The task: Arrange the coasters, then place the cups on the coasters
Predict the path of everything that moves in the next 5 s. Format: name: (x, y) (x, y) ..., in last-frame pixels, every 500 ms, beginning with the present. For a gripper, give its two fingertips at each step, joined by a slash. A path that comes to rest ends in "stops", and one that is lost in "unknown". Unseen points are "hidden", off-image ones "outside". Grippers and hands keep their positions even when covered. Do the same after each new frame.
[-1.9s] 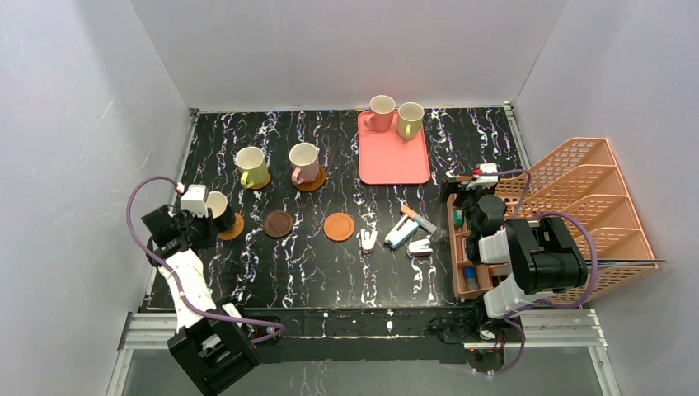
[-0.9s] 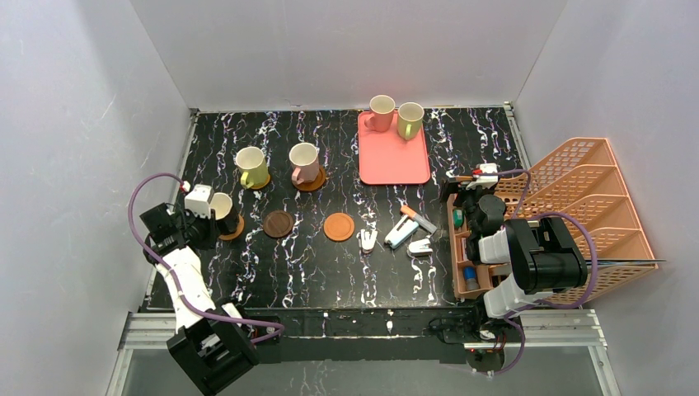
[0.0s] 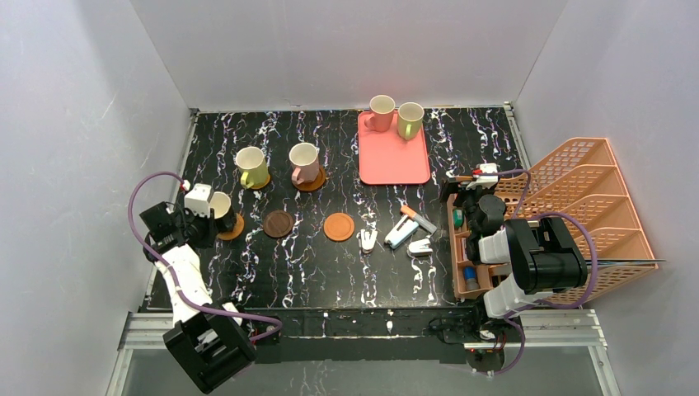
robot's left gripper: (215, 230)/(218, 231) (217, 233)/(219, 233) (218, 234)/(221, 234) (219, 233)/(221, 234) (218, 234)/(221, 234) (214, 231)/(223, 232) (195, 225)/(226, 230) (185, 213)/(217, 218) (226, 163)/(256, 176) (268, 179)/(294, 200) (276, 193)/(300, 216)

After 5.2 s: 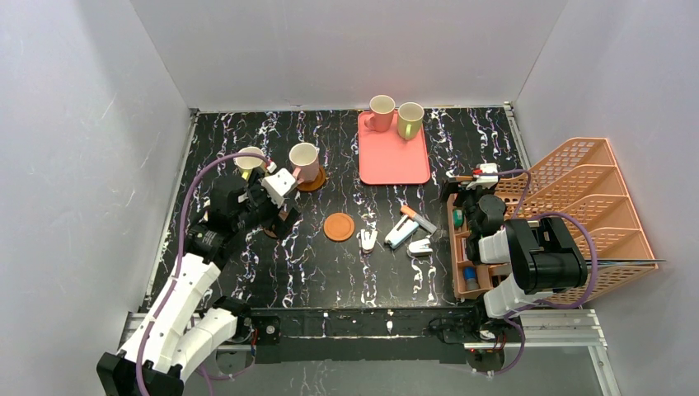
pale green mug: (410, 120) (410, 120) (410, 120) (410, 120) (410, 120) (410, 120) hidden hidden hidden (401, 121) (378, 134)
robot's left gripper: (277, 193)/(300, 216) (278, 194)/(301, 217) (277, 194)/(301, 216) (274, 192)/(299, 213) (267, 198)/(293, 217) (263, 198)/(290, 216) (262, 197)/(290, 215) (261, 198)/(289, 216) (260, 197)/(288, 215) (244, 196)/(276, 211) (239, 205)/(272, 220)
robot's right gripper: (445, 178)/(474, 177) (447, 172)/(476, 171) (436, 126)/(465, 113) (393, 144)/(419, 134) (393, 120)/(420, 114) (398, 125)/(424, 120) (402, 126)/(420, 123) (409, 125)/(413, 125) (414, 128)/(418, 127) (411, 134)/(415, 133) (390, 142)/(393, 139)

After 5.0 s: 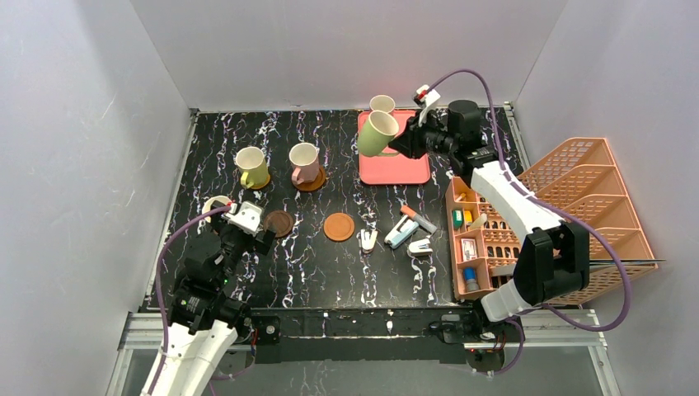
pale green mug: (377, 135) (336, 172) (321, 191) (315, 206) (309, 216) (306, 209) (304, 192) (291, 181) (282, 209) (282, 205) (282, 202)
robot's left gripper: (240, 206)/(273, 220) (242, 208)/(274, 223) (239, 208)/(272, 223) (240, 209)/(273, 224) (241, 209)/(274, 225) (243, 209)/(275, 225) (228, 209)/(262, 220) stops
robot's right gripper: (389, 143)/(392, 140) (351, 176)/(353, 172) (336, 194)/(337, 191) (328, 206)/(330, 202) (322, 221)/(323, 217) (319, 209)/(321, 205) (317, 200)/(320, 196) (305, 187)/(308, 183) (298, 212)/(300, 208) (298, 203)/(301, 199) (297, 208)/(299, 204)

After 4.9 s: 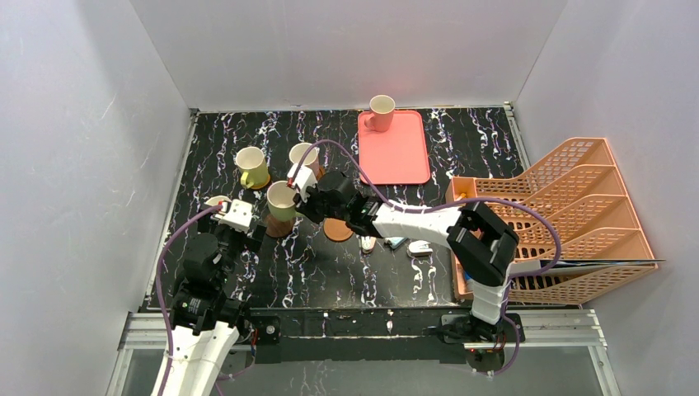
pale green mug: (282, 201) (282, 207) (282, 213) (279, 214) stops
robot's right gripper: (296, 207)/(299, 203) (296, 213)/(298, 209) (296, 218)/(298, 214) (291, 218)/(293, 214) (289, 218)/(291, 214) (289, 219)/(290, 215) (288, 220)/(290, 214) (286, 221)/(290, 213) (283, 223)/(290, 208) (277, 214)/(290, 191) (284, 183)/(306, 154)

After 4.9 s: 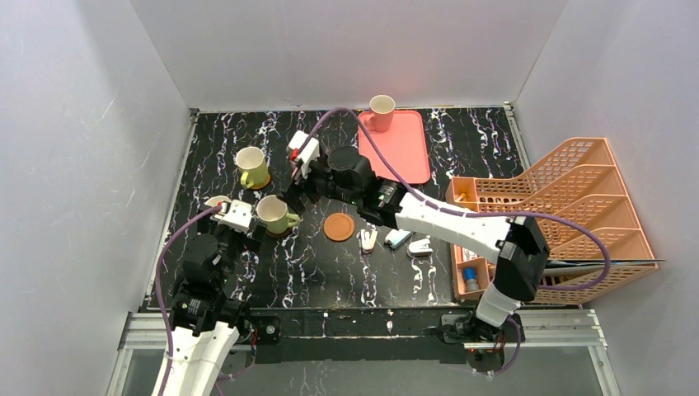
robot's right gripper: (278, 194)/(297, 165) (316, 145)/(350, 127) (339, 124)/(374, 117) (344, 140)/(373, 131) (350, 105)/(378, 101) (361, 103)/(388, 99) (369, 102)/(395, 99) (367, 113)/(393, 109) (380, 128)/(404, 123) (383, 120)/(399, 117) (383, 114)/(395, 112)

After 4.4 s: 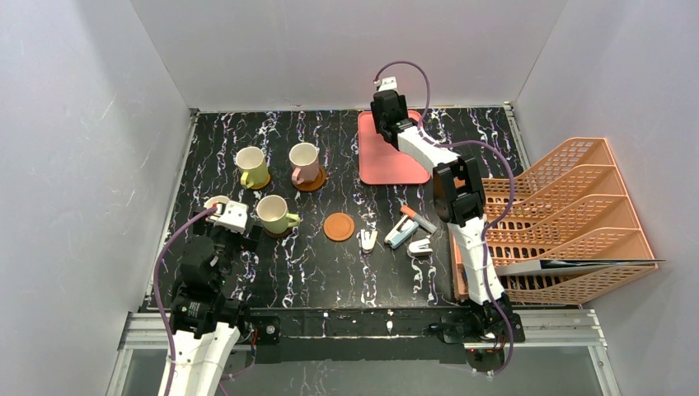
salmon pink mug: hidden hidden hidden hidden hidden (386, 116) (385, 123) (384, 132) (383, 141) (382, 145) (381, 147)
robot's right gripper: (384, 121)/(401, 118) (382, 114)/(396, 112) (384, 120)/(394, 118) (387, 119)/(392, 118) (388, 120)/(392, 118) (391, 121)/(395, 119) (391, 142)/(395, 140) (391, 149)/(395, 147) (387, 147)/(396, 144) (386, 155)/(395, 151) (387, 151)/(389, 149)

